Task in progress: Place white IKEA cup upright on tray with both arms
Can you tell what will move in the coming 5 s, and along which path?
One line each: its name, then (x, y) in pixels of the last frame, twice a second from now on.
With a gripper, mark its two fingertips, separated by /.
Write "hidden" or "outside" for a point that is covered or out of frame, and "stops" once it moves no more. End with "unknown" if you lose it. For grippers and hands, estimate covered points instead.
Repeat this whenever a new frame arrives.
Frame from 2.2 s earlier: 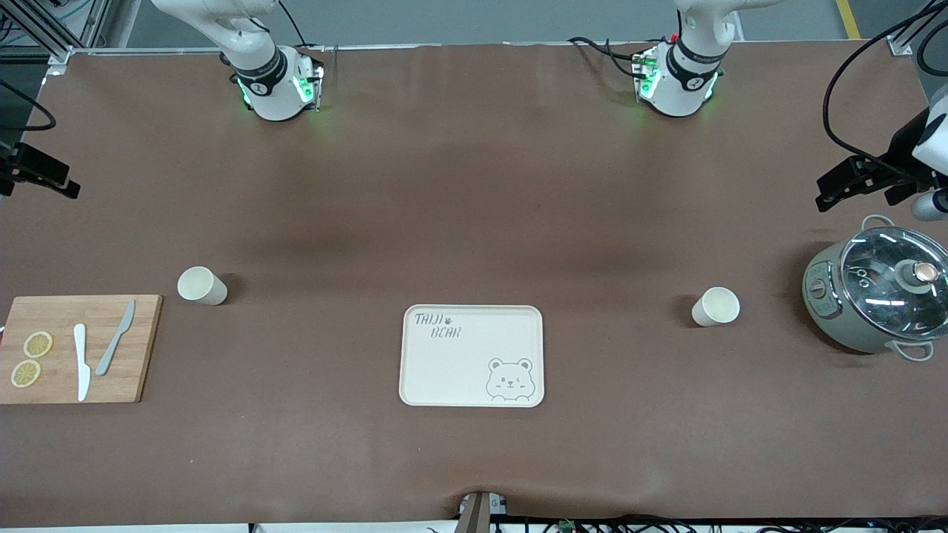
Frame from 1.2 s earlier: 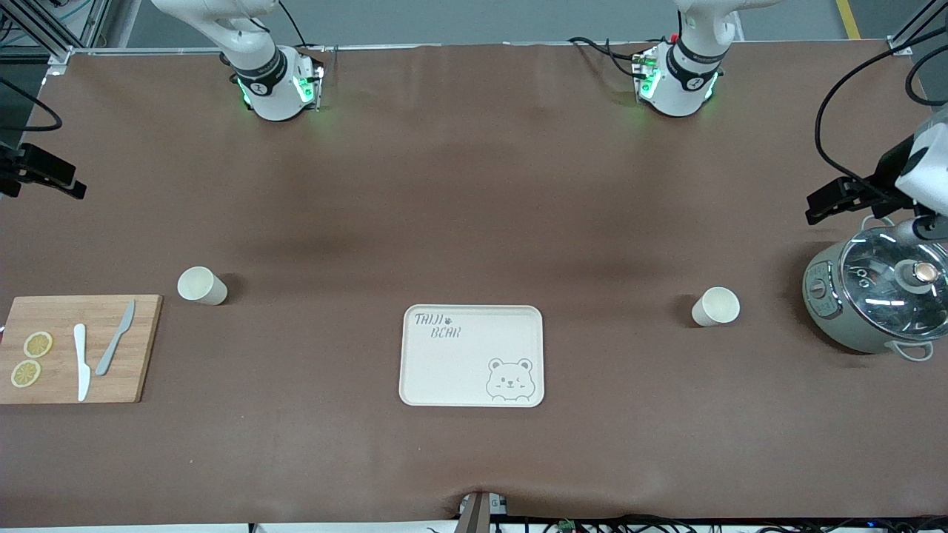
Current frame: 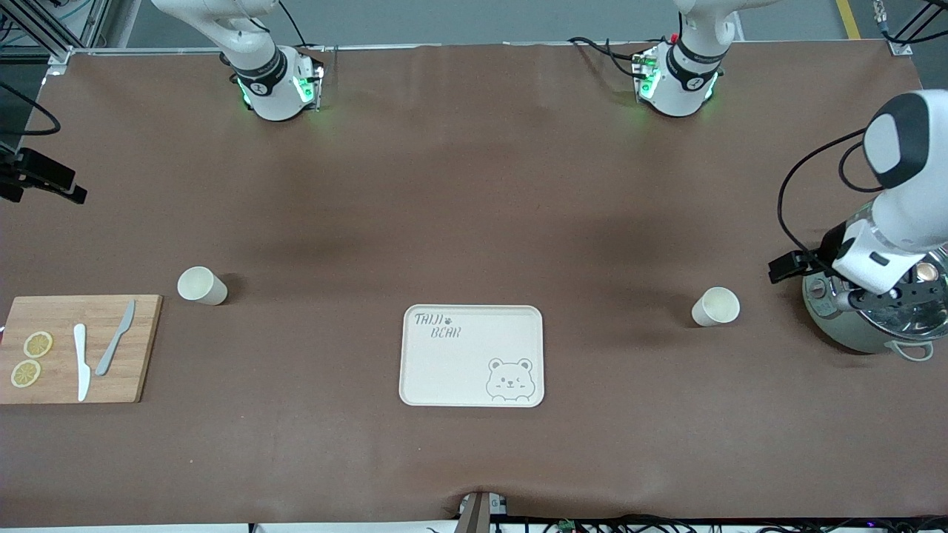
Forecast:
white cup: (715, 306) (715, 306) (715, 306) (715, 306) (719, 308) (704, 315) (645, 317) (577, 331) (542, 336) (522, 337) (520, 338)
robot's left gripper: (773, 279)/(822, 273) (737, 303)/(780, 298) (725, 307)/(764, 301) (726, 308)/(749, 304) (733, 308)/(735, 308) (719, 316)/(721, 316) (660, 319)/(662, 318) (591, 332)/(593, 331) (555, 336)/(557, 335) (533, 334)/(534, 334) (519, 342)/(544, 336)
robot's right gripper: (24, 197)/(82, 198) (26, 209)/(83, 212) (56, 230)/(108, 232) (68, 231)/(119, 234) (83, 237)/(133, 239) (125, 273)/(170, 275) (154, 270)/(194, 274) (147, 275)/(186, 279) (170, 277)/(196, 280) (189, 276)/(191, 276) (190, 272)/(192, 272)

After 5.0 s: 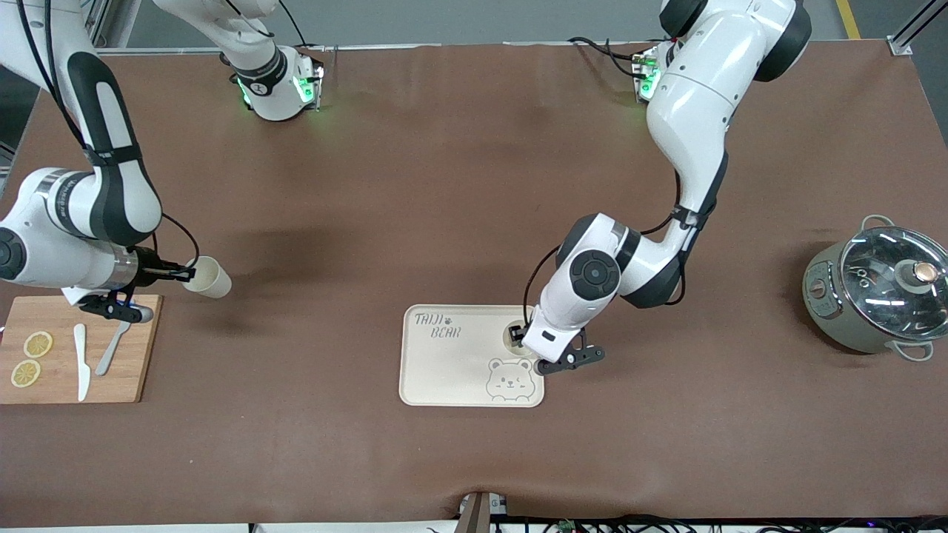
white cup: (207, 277) (258, 294) (309, 311) (364, 325) (402, 332) (420, 334) stops
robot's left gripper: (519, 343)/(545, 336) (550, 356)/(593, 343) (671, 339)/(721, 326) (746, 298)/(802, 285) (769, 241)/(831, 232) (786, 209)/(849, 207) (792, 206)/(856, 203) (796, 196)/(861, 193) (802, 181)/(869, 178) stops
robot's right gripper: (190, 272)/(192, 272) (217, 280)/(218, 281) (295, 301)/(296, 302) (356, 314)/(357, 315) (398, 320)/(399, 322) (415, 321)/(416, 322) (413, 318)/(422, 328) (392, 310)/(419, 340) (319, 303)/(350, 336) (218, 268)/(255, 296) (85, 240)/(133, 250)

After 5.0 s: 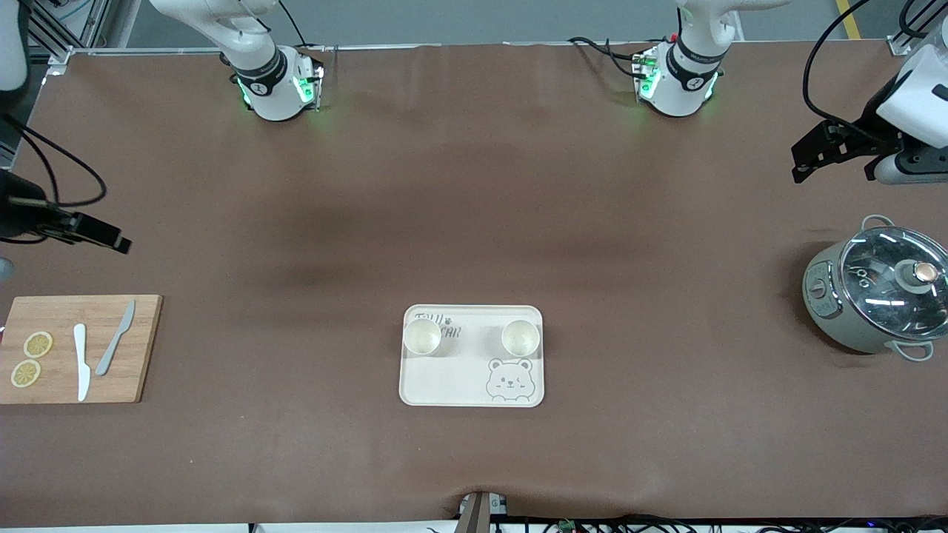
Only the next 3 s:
robot's left gripper: (797, 178)/(864, 176) (801, 178)/(868, 176) (794, 178)/(860, 176) (800, 170)/(866, 167) (805, 161)/(872, 159) (806, 160)/(872, 159) (800, 166)/(866, 165)
robot's right gripper: (79, 239)/(127, 247) (31, 200)/(91, 204) (30, 192)/(90, 192) (23, 191)/(85, 189) (11, 191)/(75, 190) stops

